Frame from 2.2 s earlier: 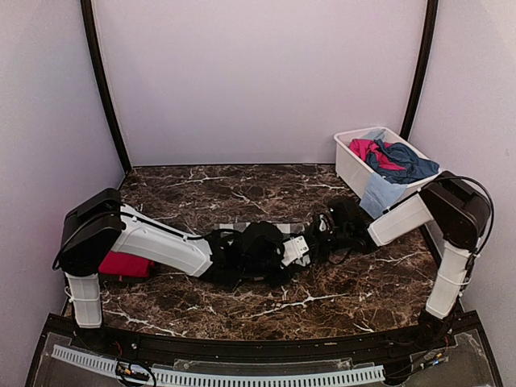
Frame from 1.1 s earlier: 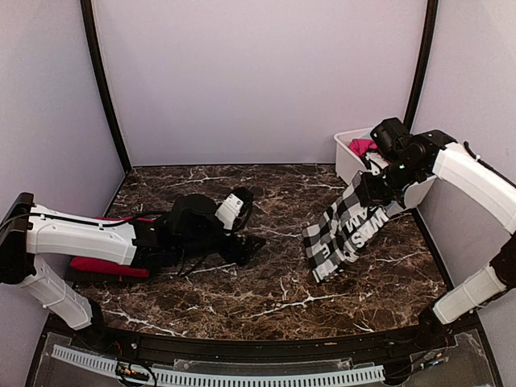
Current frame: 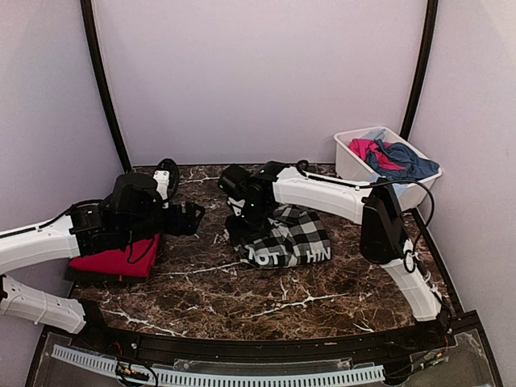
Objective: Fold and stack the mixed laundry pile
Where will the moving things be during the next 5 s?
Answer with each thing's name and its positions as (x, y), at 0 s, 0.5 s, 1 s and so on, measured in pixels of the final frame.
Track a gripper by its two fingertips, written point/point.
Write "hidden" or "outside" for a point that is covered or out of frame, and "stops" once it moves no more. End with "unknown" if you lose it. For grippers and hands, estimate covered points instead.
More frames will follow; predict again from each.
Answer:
black-and-white plaid shirt: (279, 240) (279, 240) (279, 240) (276, 242) (270, 246) (266, 246) (263, 242) (263, 246) stops
robot's left gripper: (174, 207)/(204, 210) (186, 211)/(208, 208) (225, 232)/(241, 229) (234, 246)/(240, 245) (219, 247)/(219, 247) (227, 252)/(227, 252) (221, 234)/(222, 233) (207, 253)/(221, 248) (194, 250)/(213, 240) (188, 250)/(206, 238) (187, 254)/(205, 242)
robot's right gripper: (234, 245)/(251, 240) (254, 193)/(273, 193) (315, 218)/(332, 219) (308, 229)/(322, 230) (305, 224)/(310, 225) (301, 243)/(302, 243) (295, 236)/(296, 236) (297, 254)/(297, 254) (288, 228)/(305, 222) (228, 280)/(234, 270) (216, 289)/(222, 278)

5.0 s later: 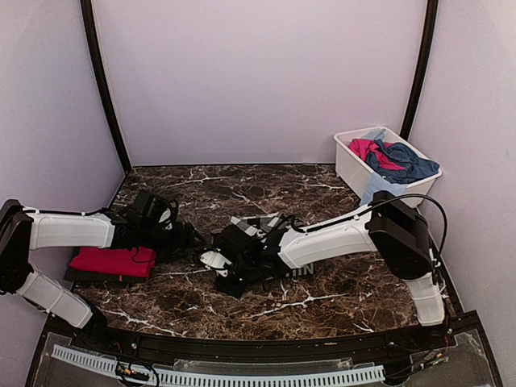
black-and-white plaid shirt: (263, 249) (262, 249) (259, 250) (253, 252) (232, 255) (184, 241) (155, 234) (143, 230) (131, 227) (126, 229) (120, 234)
robot's left gripper: (187, 254)/(205, 242) (189, 256)/(206, 243) (195, 259)/(213, 242) (212, 260)/(224, 249) (192, 246)/(194, 246) (149, 221)/(150, 221) (130, 201)/(131, 202) (122, 188)/(124, 188) (107, 199)/(108, 200) (95, 203)/(96, 204) (88, 209)/(90, 210)
robot's right gripper: (217, 290)/(222, 280) (220, 279)/(220, 278) (212, 262)/(212, 262) (202, 260)/(202, 259) (195, 269)/(209, 249) (219, 248)/(236, 229) stops

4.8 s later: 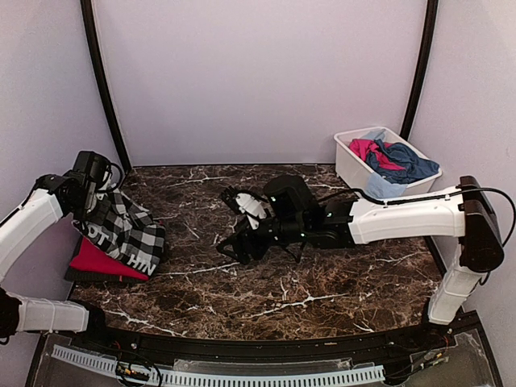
black-and-white plaid shirt: (123, 231) (115, 237) stops
dark blue T-shirt: (402, 164) (402, 164) (402, 164) (402, 164) (402, 164) (402, 164) (402, 164) (404, 152) (396, 123) (393, 102) (371, 114)
robot's left gripper: (91, 208)/(93, 209) (76, 202)/(88, 210) (74, 173)/(104, 185) (144, 155)/(175, 161) (192, 190)/(221, 201) (188, 187)/(217, 202) (191, 191)/(220, 204) (192, 195)/(221, 207) (192, 194)/(222, 203) (190, 192)/(220, 199) (188, 191)/(219, 197)
robot's right gripper: (218, 249)/(235, 230) (219, 248)/(238, 226) (244, 207)/(268, 191) (328, 139)/(355, 137) (395, 144)/(418, 151) (395, 148)/(416, 153) (397, 158)/(405, 161) (410, 125)/(411, 125) (409, 66)/(410, 66) (420, 8)/(421, 9) outside

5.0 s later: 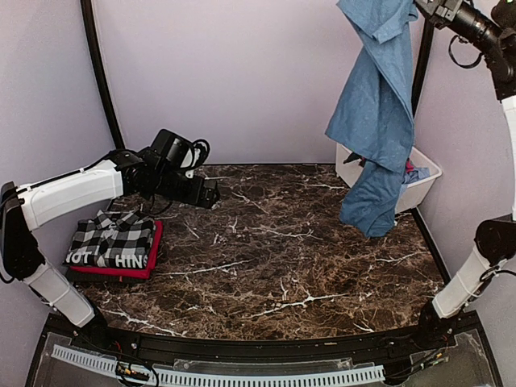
dark blue T-shirt: (376, 113) (273, 126) (255, 206) (264, 263) (265, 263) (265, 265) (266, 269) (264, 274) stops
robot's left gripper: (188, 191)/(219, 197) (175, 182)/(206, 183) (166, 184)/(198, 184) (175, 214)/(203, 218) (169, 273)/(191, 275) (173, 286)/(191, 287) (193, 232)/(203, 230) (176, 209)/(195, 206) (172, 220)/(192, 217) stops
robot's right gripper: outside (293, 0)/(292, 1) (317, 107)/(326, 113) (315, 183)/(335, 184) (270, 264)/(288, 254) (275, 274)/(291, 262) (272, 290)/(287, 278) (269, 296)/(280, 281) (259, 358)/(263, 343) (255, 361)/(259, 347) (260, 344)/(260, 344)

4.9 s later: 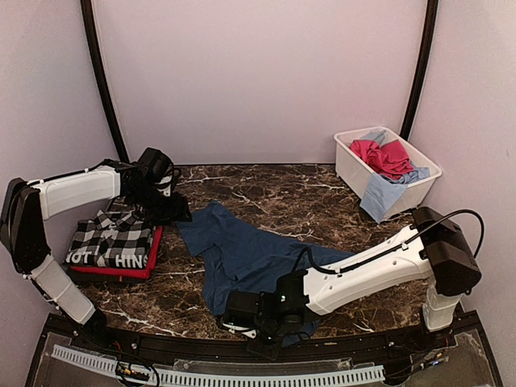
dark blue T-shirt: (264, 274) (262, 264) (268, 255) (278, 246) (284, 241) (285, 239) (285, 239) (286, 229) (258, 173) (263, 146) (261, 191)
robot's left gripper: (172, 223)/(192, 220) (173, 234)/(191, 231) (183, 245)/(197, 244) (176, 242)/(192, 241) (173, 232)/(192, 229) (175, 232)/(191, 230) (181, 231)/(192, 229) (189, 208)/(190, 207) (134, 82)/(135, 81) (72, 50)/(72, 49) (113, 38)/(114, 37)
robot's right gripper: (258, 346)/(259, 345) (266, 300)/(266, 299) (323, 202)/(324, 202) (351, 179)/(352, 179) (357, 168)/(357, 168) (360, 165)/(361, 164) (361, 164)/(362, 163) (362, 156)/(363, 156) (390, 75)/(391, 75) (444, 44)/(444, 44) (416, 46)/(417, 46)

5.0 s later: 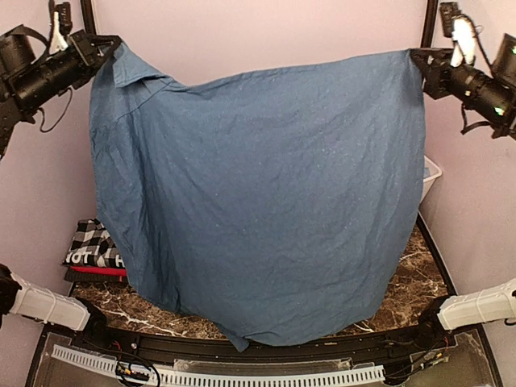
dark blue T-shirt: (261, 195) (250, 248) (262, 255) (264, 252) (265, 253) (266, 259) (266, 265) stops
robot's left gripper: (120, 41)/(121, 40) (175, 140)/(176, 139) (203, 174)/(204, 173) (207, 154)/(208, 154) (205, 167)/(206, 166) (199, 179)/(199, 179) (192, 224)/(194, 222) (187, 230)/(204, 218) (160, 203)/(176, 194) (164, 215)/(179, 208) (167, 220)/(182, 213)
robot's right gripper: (407, 52)/(408, 52) (343, 154)/(344, 154) (342, 172)/(343, 171) (353, 165)/(353, 165) (351, 169)/(352, 169) (361, 178)/(362, 178) (370, 208)/(371, 207) (362, 217)/(382, 214) (314, 200)/(332, 194) (334, 211)/(346, 207) (294, 249)/(306, 244)

